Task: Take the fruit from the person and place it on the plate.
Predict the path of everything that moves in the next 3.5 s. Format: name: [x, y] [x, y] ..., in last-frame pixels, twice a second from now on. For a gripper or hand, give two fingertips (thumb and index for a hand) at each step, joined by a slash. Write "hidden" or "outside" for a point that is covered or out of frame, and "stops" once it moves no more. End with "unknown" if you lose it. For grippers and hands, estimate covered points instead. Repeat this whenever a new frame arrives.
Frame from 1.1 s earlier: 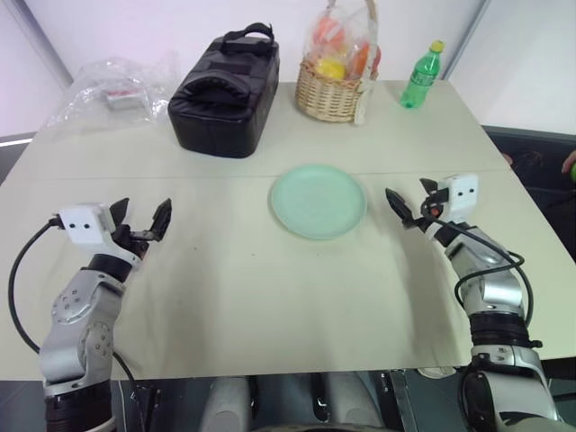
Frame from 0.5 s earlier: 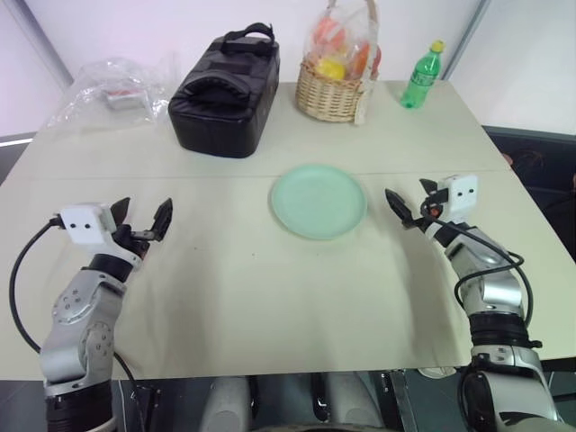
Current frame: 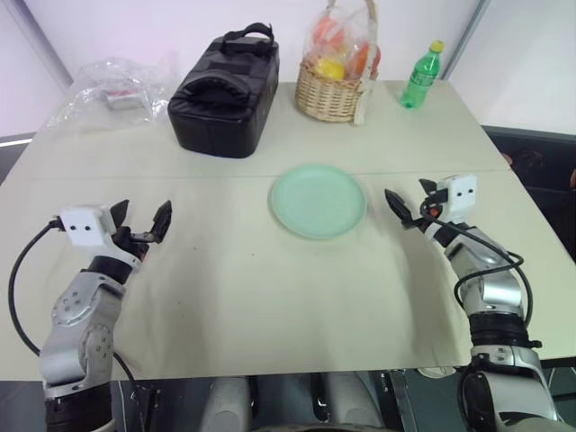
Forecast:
green apple: hidden hidden [355, 93] [357, 95] [364, 95] [365, 78] [362, 75] [358, 82]
left gripper: [129, 200]/[170, 200] [131, 196]/[172, 199] [134, 190]/[175, 194] [179, 169]/[213, 193] [179, 170]/[210, 197] [182, 174]/[213, 198] stops
right gripper: [385, 188]/[419, 179] [384, 189]/[417, 179] [383, 190]/[416, 180] [376, 181]/[410, 171] [354, 135]/[389, 129] [347, 102]/[383, 98] [336, 89]/[374, 83] [332, 98]/[368, 88]
person's hand: outside outside [362, 76]/[328, 89] [365, 80]/[330, 91] [375, 82]/[333, 90] [381, 66]/[330, 75] [387, 65]/[325, 69] [392, 61]/[328, 68]

